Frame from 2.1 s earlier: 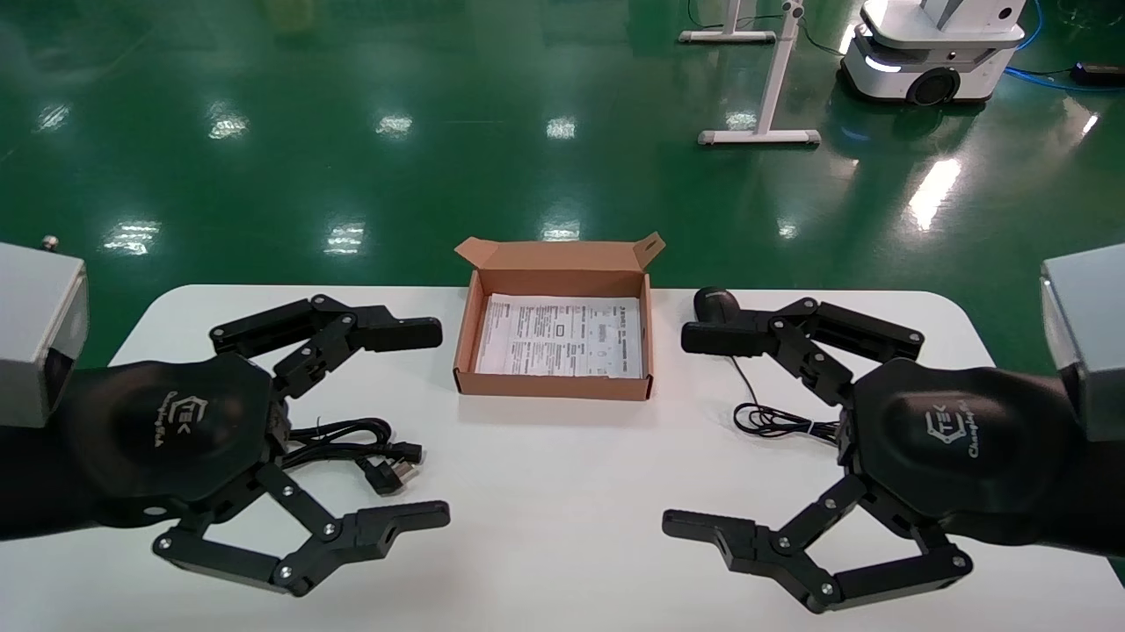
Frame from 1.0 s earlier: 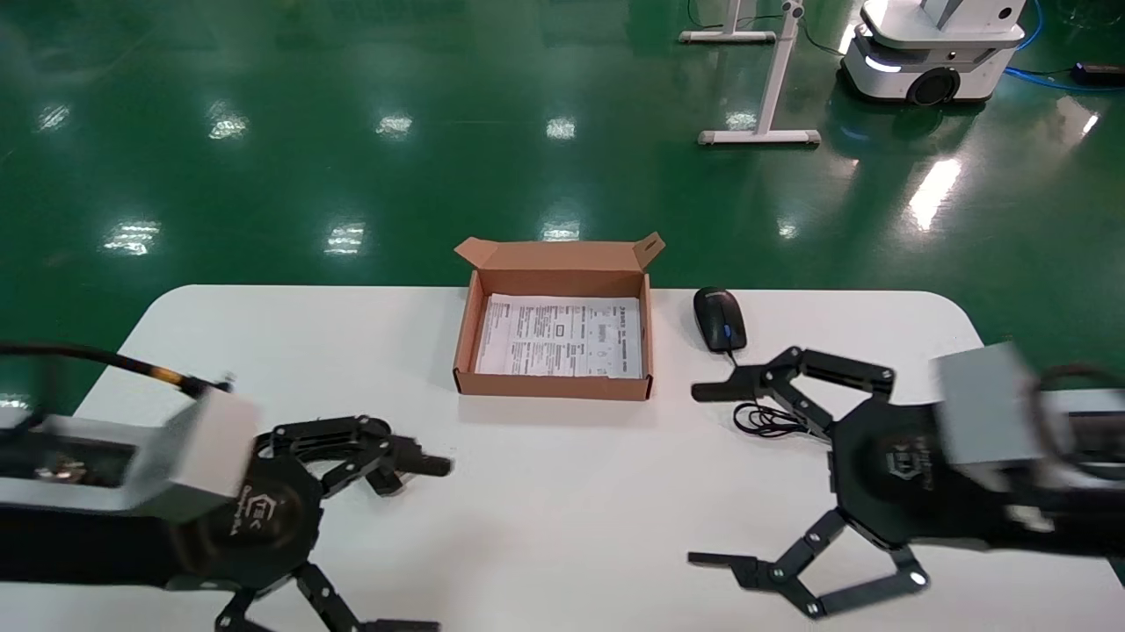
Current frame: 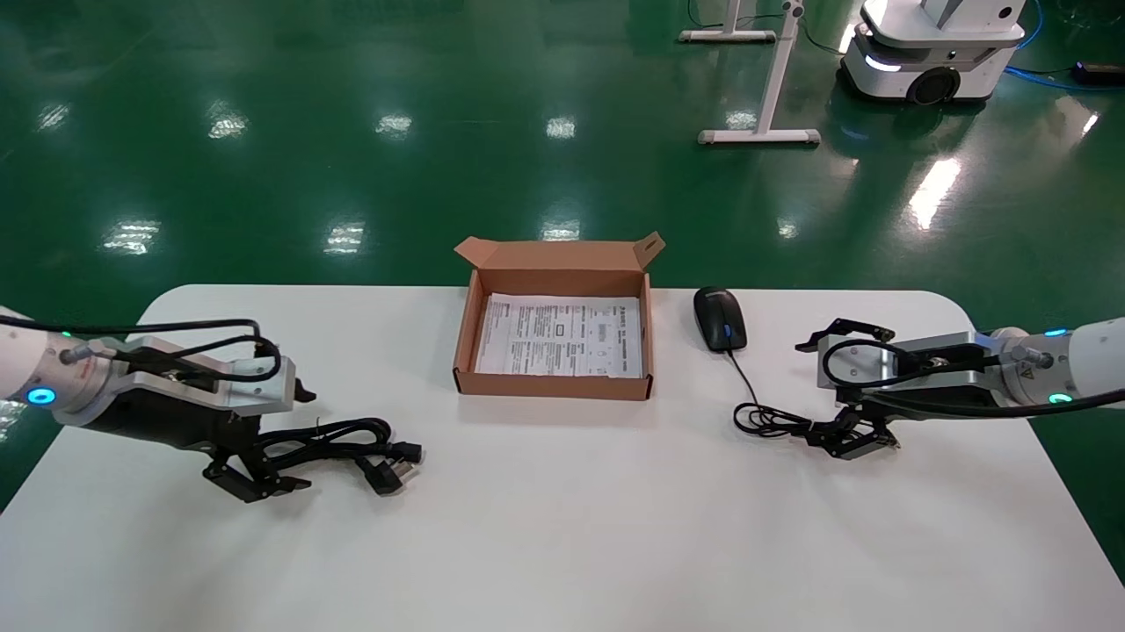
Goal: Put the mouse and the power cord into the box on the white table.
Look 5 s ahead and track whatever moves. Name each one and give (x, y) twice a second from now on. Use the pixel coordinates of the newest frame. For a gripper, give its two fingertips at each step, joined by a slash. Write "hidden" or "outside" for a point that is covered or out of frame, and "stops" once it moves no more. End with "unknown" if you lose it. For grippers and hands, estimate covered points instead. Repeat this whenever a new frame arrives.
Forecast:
black wired mouse: (721, 320) (719, 317) (714, 312) (713, 302) (714, 291) (686, 279) (611, 265) (537, 252) (533, 281) (547, 320) (561, 360)
black bundled power cord: (334, 453) (334, 453) (334, 453) (338, 413) (344, 347) (351, 278) (358, 206) (364, 134) (371, 133) (377, 151) (383, 169)
robot's left gripper: (301, 478)/(310, 409) (296, 491)/(305, 423) (301, 484)/(309, 428) (309, 470)/(313, 441) (315, 424)/(315, 413) (350, 188)/(346, 178) (360, 97)/(354, 87) (350, 141)/(345, 131) (377, 168)/(373, 158) (380, 179)/(376, 169) (368, 197)/(364, 187)
robot's right gripper: (804, 426)/(807, 358) (808, 427)/(812, 362) (804, 420)/(808, 368) (800, 407)/(802, 381) (798, 336)/(799, 327) (722, 182)/(723, 175) (593, 249)/(594, 242) (575, 235)/(576, 228) (597, 198)/(598, 191) (574, 290)/(574, 284) (562, 323)/(561, 317)

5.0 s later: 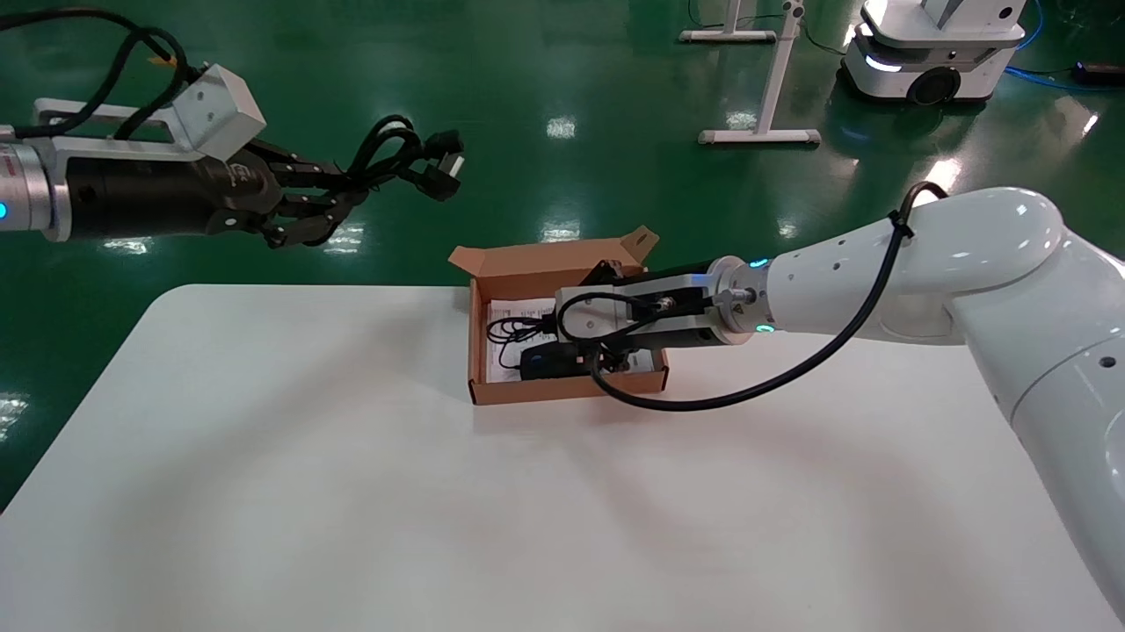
black bundled power cord: (383, 169) (439, 198) (528, 253) (555, 292) (552, 305) stops
robot's left gripper: (368, 197)/(364, 187) (413, 223)/(410, 214) (518, 269)/(515, 260) (534, 294)/(532, 285) (543, 297)/(536, 282) (541, 293)/(522, 258) (514, 306)/(484, 242) (466, 377)/(445, 277) (413, 518)/(417, 366) (416, 509)/(418, 360) (419, 499)/(419, 354)
robot's right gripper: (562, 323)/(561, 317) (586, 306)/(584, 290) (736, 264)/(738, 223) (788, 297)/(793, 231) (751, 322)/(761, 246) (708, 346)/(727, 265) (685, 376)/(708, 284) (686, 435)/(704, 320) (703, 508)/(709, 360) stops

